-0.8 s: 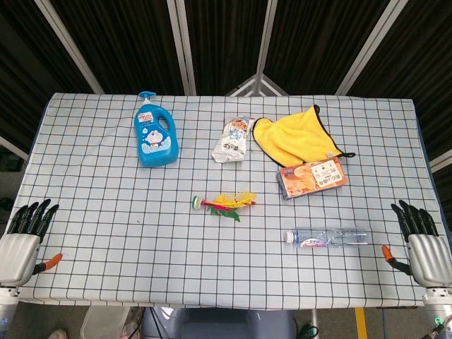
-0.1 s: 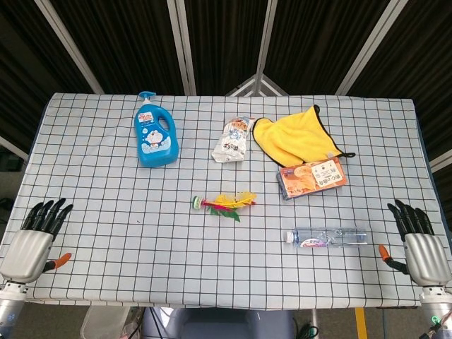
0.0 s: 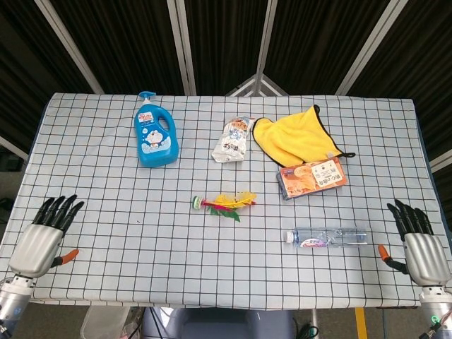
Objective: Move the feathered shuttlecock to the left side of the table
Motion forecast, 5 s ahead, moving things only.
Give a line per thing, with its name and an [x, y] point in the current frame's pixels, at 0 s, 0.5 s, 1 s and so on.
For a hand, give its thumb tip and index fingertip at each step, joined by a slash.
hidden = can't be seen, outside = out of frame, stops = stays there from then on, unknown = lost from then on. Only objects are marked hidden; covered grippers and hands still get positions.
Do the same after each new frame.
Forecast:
colorful feathered shuttlecock: [224, 205] [224, 205] [224, 205] [224, 205] [224, 205] [224, 205] [225, 210] [199, 201] [173, 201] [152, 209] [144, 212]
left robot hand: [78, 251]/[83, 203] [142, 231]/[152, 199] [200, 215]/[213, 196] [224, 211]/[233, 198] [225, 208]/[232, 198] [225, 208]/[231, 200] [222, 206]/[227, 198] [195, 201]/[198, 193] [167, 201]/[169, 195] [146, 208]/[147, 203] [136, 213]/[137, 206]
right robot hand: [380, 245]/[388, 204] [382, 244]/[392, 203] [384, 243]/[397, 202] [387, 242]/[402, 201] [389, 242]/[404, 201] [390, 243]/[406, 201] [392, 243]/[409, 201] [392, 243]/[408, 201] [391, 244]/[406, 202] stops

